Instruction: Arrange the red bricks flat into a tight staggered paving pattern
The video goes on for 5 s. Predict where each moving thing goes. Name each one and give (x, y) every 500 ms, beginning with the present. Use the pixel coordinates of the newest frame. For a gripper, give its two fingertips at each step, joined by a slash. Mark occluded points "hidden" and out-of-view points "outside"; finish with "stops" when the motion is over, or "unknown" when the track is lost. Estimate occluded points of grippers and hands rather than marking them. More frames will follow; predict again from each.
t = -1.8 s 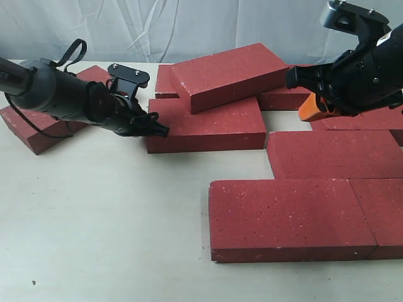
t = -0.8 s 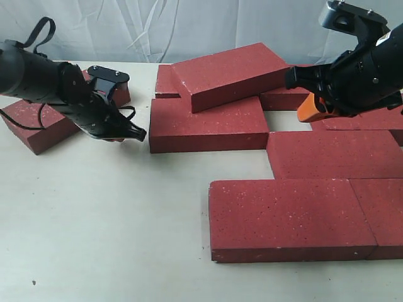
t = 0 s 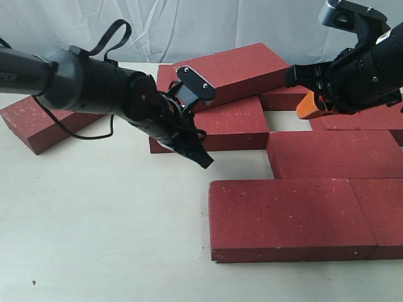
red brick: (208, 124) (209, 122) (210, 120) (210, 120) (210, 120) (215, 120) (224, 120) (241, 121) (247, 121) (254, 121) (256, 121)
robot's left gripper: (198, 146)/(198, 146) (207, 148)/(207, 148) (202, 139)/(202, 139) (141, 102)/(142, 103) (139, 101)/(139, 101) (150, 123)/(150, 123) (169, 122)/(169, 122) (183, 119)/(183, 119) (190, 119)/(190, 119) (196, 119)/(197, 119) (201, 123)/(202, 123)

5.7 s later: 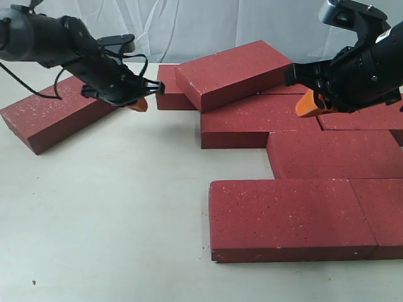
red brick with white speckles: (65, 108) (65, 108) (65, 108) (84, 127) (102, 146) (114, 159) (116, 161) (118, 164) (120, 165) (124, 167) (126, 168)
robot's left gripper: (147, 108)/(147, 108) (92, 86)/(92, 86) (83, 82)/(84, 82) (80, 107)/(80, 107) (109, 134)/(110, 134) (136, 147)/(136, 147) (132, 95)/(133, 95) (124, 120)/(125, 120) (129, 137)/(129, 137) (135, 147)/(136, 147) (144, 150)/(144, 151)

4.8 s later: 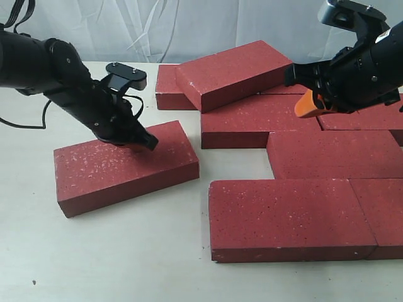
red brick with white speckles: (126, 167) (126, 169) (126, 170) (126, 171) (126, 171) (126, 171) (126, 166) (124, 163) (123, 160) (123, 158) (124, 157)
robot's left gripper: (144, 150)/(144, 150) (136, 113)/(136, 114) (101, 142)/(101, 142) (92, 161)/(92, 161) (83, 176)/(84, 176) (81, 200)/(81, 200) (71, 233)/(71, 233) (52, 223)/(52, 223) (45, 210)/(45, 210) (38, 195)/(38, 195) (26, 172)/(26, 173)

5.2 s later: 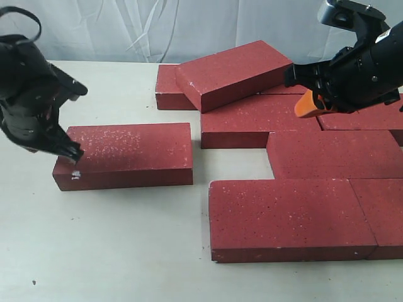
red brick with white speckles: (125, 156) (125, 156) (125, 156) (125, 156) (125, 156) (125, 156) (130, 159) (137, 164) stops
robot's left gripper: (36, 147)/(37, 147) (106, 126)/(106, 126) (114, 131)/(115, 131) (115, 133)/(116, 133) (115, 136)/(115, 136) (115, 138)/(116, 138) (116, 152)/(116, 152) (132, 159)/(133, 159) (142, 160)/(142, 160) (132, 136)/(132, 136) (158, 193)/(158, 193)

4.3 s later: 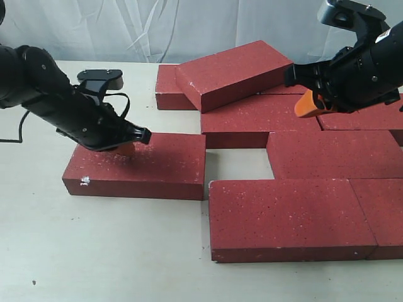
robot's left gripper: (134, 151)/(134, 151) (141, 156)/(141, 156) (161, 210)/(161, 210) (167, 201)/(167, 201) (172, 197)/(173, 197) (179, 195)/(179, 195) (170, 169)/(170, 169) (95, 124)/(96, 124) (50, 144)/(51, 144) (60, 166)/(61, 166) (70, 179)/(70, 179)

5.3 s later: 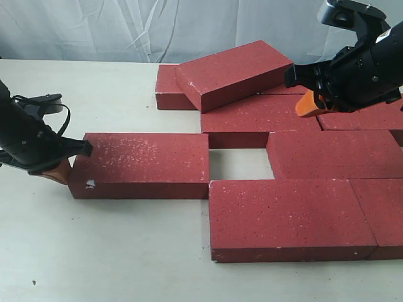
red brick with white speckles: (141, 165) (142, 166) (140, 166) (140, 166) (141, 165) (144, 162) (141, 164) (143, 164) (147, 164) (158, 164) (175, 165)
robot's left gripper: (74, 183)/(74, 183) (76, 184)/(77, 184) (69, 185)/(70, 185) (71, 176)/(71, 176) (74, 173)/(74, 173) (85, 163)/(85, 163) (76, 168)/(77, 168) (76, 168)/(76, 168) (78, 168)/(78, 168) (80, 168)/(80, 168) (97, 175)/(97, 175)
robot's right gripper: (299, 112)/(299, 112) (300, 112)/(300, 112) (262, 152)/(262, 152) (252, 211)/(252, 211) (257, 219)/(257, 219) (258, 219)/(258, 219) (249, 194)/(249, 194) (186, 196)/(186, 196) (187, 195)/(187, 195) (213, 176)/(213, 176) (236, 148)/(236, 148)

